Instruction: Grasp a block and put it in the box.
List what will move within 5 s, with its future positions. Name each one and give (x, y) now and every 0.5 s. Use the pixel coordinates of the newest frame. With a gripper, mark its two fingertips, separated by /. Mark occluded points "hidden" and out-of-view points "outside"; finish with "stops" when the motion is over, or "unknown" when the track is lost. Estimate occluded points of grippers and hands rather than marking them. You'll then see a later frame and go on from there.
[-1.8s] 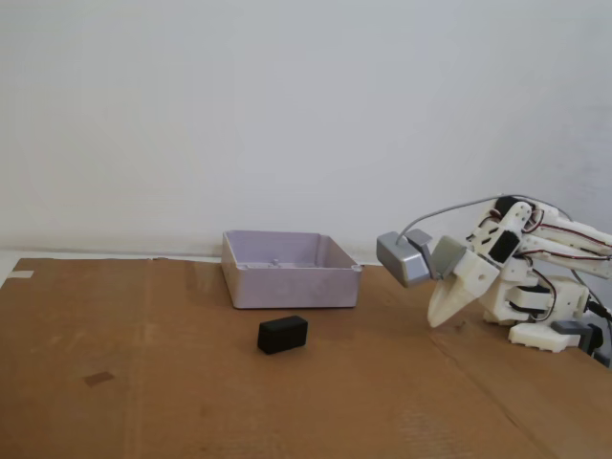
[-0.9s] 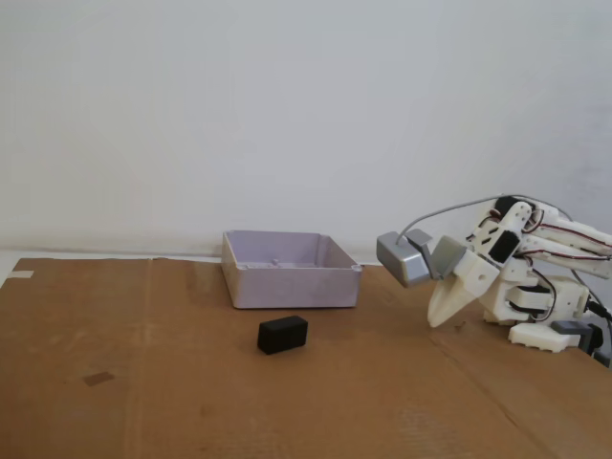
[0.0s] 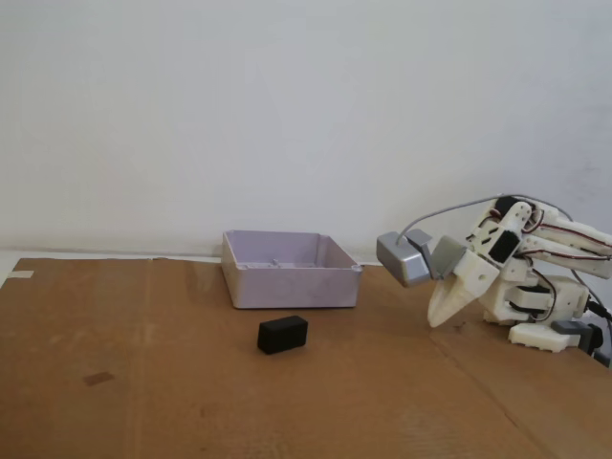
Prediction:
gripper: (429, 323)/(429, 323) (429, 323)/(429, 323) (430, 323)/(430, 323) (435, 316)/(435, 316) (408, 295)/(408, 295) (387, 269)/(387, 269) (360, 252)/(360, 252) (345, 263)/(345, 263) (325, 264)/(325, 264) (310, 270)/(310, 270) (296, 272)/(296, 272)

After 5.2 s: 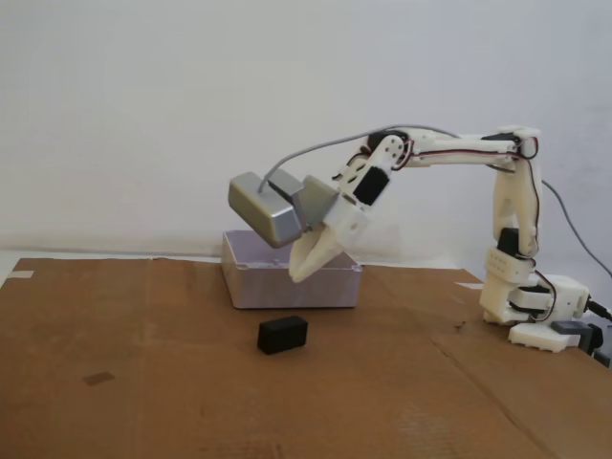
gripper: (288, 275)/(288, 275) (272, 270)/(272, 270) (279, 279)/(279, 279) (283, 291)/(268, 280) (291, 302)/(257, 283) (295, 310)/(261, 292) (307, 335)/(270, 326) (295, 334)/(257, 325) (296, 337)/(257, 328) (296, 346)/(257, 338) (292, 352)/(253, 344)

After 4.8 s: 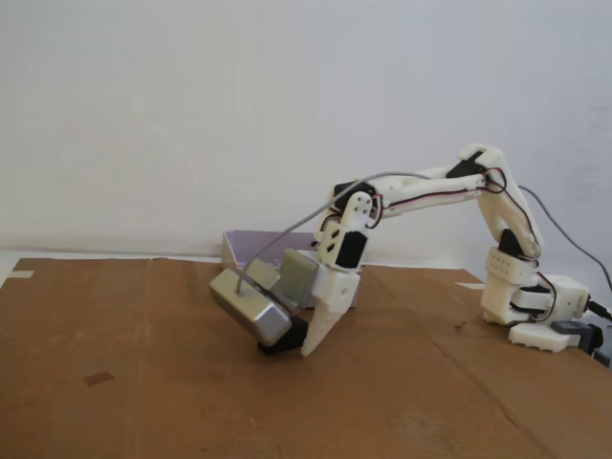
black block: (283, 335) (283, 335) (283, 335) (283, 335) (288, 339) (288, 339) (281, 335) (275, 327) (272, 305) (270, 282) (270, 252)
gripper: (297, 352)/(258, 346) (292, 352)/(253, 344) (289, 353)/(250, 345) (289, 353)/(250, 345) (289, 353)/(278, 351) (289, 352)/(277, 350) (276, 343)/(264, 340) (276, 343)/(264, 340) (274, 338)/(263, 334) (268, 300)/(257, 293) (267, 259)/(257, 250)

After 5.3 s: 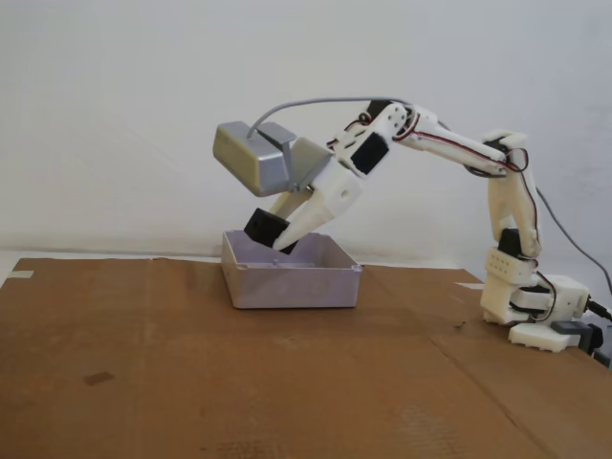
black block: (271, 231) (267, 220) (259, 199) (258, 189) (264, 190) (270, 192) (279, 210) (290, 232) (299, 249) stops
gripper: (268, 243)/(259, 233) (264, 234)/(255, 224) (253, 208)/(244, 197) (249, 192)/(241, 182) (255, 182)/(248, 172) (264, 194)/(256, 185) (273, 222)/(265, 214) (285, 243)/(277, 237) (296, 261)/(287, 255) stops

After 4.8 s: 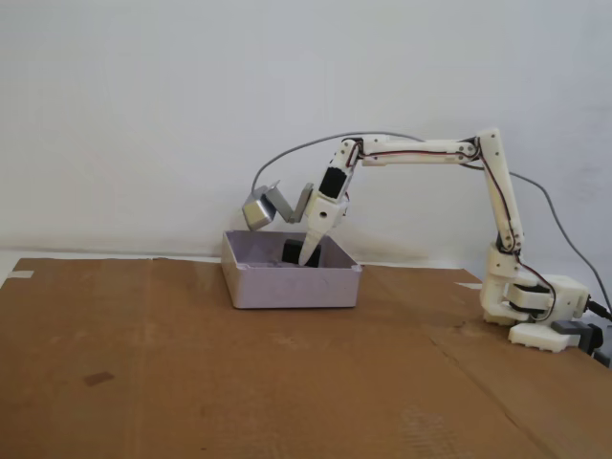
black block: (301, 253) (296, 253) (292, 260) (291, 273) stops
gripper: (297, 262)/(288, 256) (289, 261)/(280, 255) (289, 262)/(280, 255) (289, 262)/(277, 254) (289, 262)/(277, 254) (282, 251)/(267, 240) (267, 227)/(244, 205) (253, 199)/(233, 172) (247, 186)/(241, 177) (245, 173)/(245, 173) (245, 175)/(245, 175)

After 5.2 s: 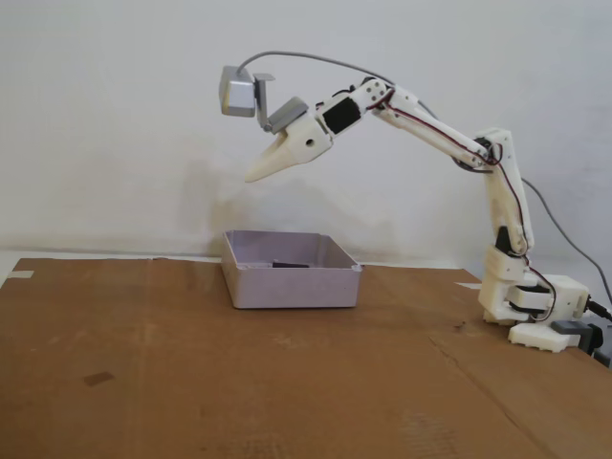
gripper: (245, 176)/(245, 176) (262, 177)/(262, 177) (307, 175)/(307, 175) (345, 177)/(345, 177) (368, 194)/(368, 194) (392, 217)/(392, 217) (401, 239)/(401, 239) (405, 259)/(405, 259) (407, 287)/(407, 287) (408, 300)/(408, 300) (430, 321)/(430, 321)

